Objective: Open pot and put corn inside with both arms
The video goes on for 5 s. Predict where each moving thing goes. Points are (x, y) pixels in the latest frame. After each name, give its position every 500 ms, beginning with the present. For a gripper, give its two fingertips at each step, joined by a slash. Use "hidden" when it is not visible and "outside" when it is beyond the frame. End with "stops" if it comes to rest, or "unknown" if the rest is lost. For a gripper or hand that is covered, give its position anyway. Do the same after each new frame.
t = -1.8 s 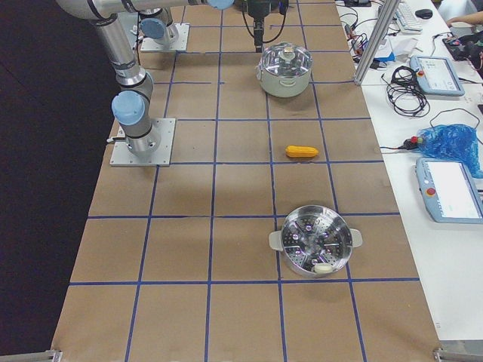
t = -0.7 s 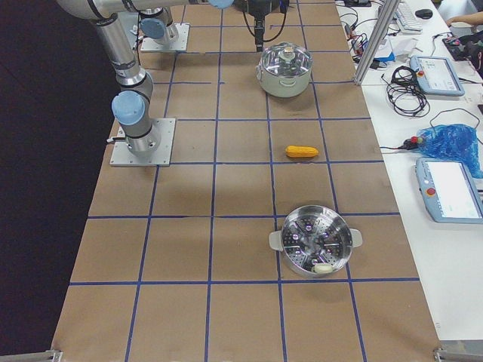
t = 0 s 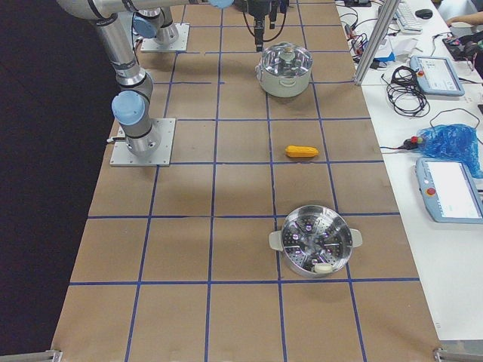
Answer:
yellow corn cob: (302, 152) (302, 152) (302, 152) (302, 152) (302, 152) (302, 152) (302, 152) (302, 151) (302, 150) (304, 145) (308, 125)
glass pot lid: (286, 59) (286, 59) (286, 59) (286, 59) (286, 59) (286, 59) (282, 43) (277, 22) (280, 15) (284, 16) (287, 27)
robot's left gripper: (272, 19)/(272, 29) (281, 40)/(283, 50) (284, 48)/(287, 57) (287, 47)/(289, 56) (288, 48)/(290, 57) (288, 49)/(291, 57) (287, 43)/(288, 48) (280, 9)/(281, 15) outside/(285, 1) (287, 10)/(288, 14) (291, 18)/(291, 23)
robot's right gripper: (261, 36)/(260, 51) (261, 36)/(259, 51) (260, 36)/(259, 51) (261, 41)/(260, 56) (270, 65)/(267, 80) (291, 100)/(291, 114) (303, 122)/(304, 137) (302, 137)/(302, 153) (300, 142)/(300, 156) (300, 147)/(300, 155) (308, 118)/(309, 125)

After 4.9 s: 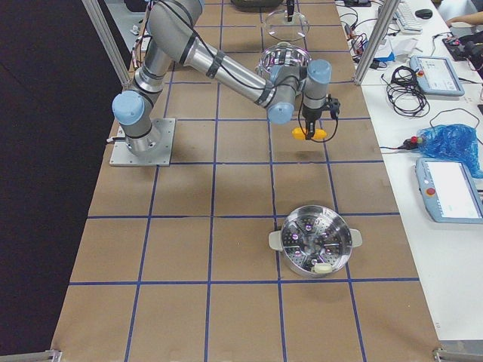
yellow corn cob: (309, 134) (301, 85) (294, 62) (289, 65) (286, 67) (285, 69) stops
glass pot lid: (287, 26) (290, 33) (292, 37) stops
robot's left gripper: (290, 18)/(291, 22) (293, 20)/(294, 25) (294, 23)/(295, 28) (295, 23)/(296, 29) (292, 9)/(293, 18) outside outside stops
robot's right gripper: (308, 130)/(308, 137) (300, 74)/(302, 79) (294, 54)/(296, 59) (287, 64)/(289, 69) (284, 68)/(286, 72) (284, 69)/(286, 74) (283, 71)/(285, 77) (284, 57)/(288, 68) (276, 37)/(279, 49) (260, 31)/(259, 45) (257, 37)/(255, 50)

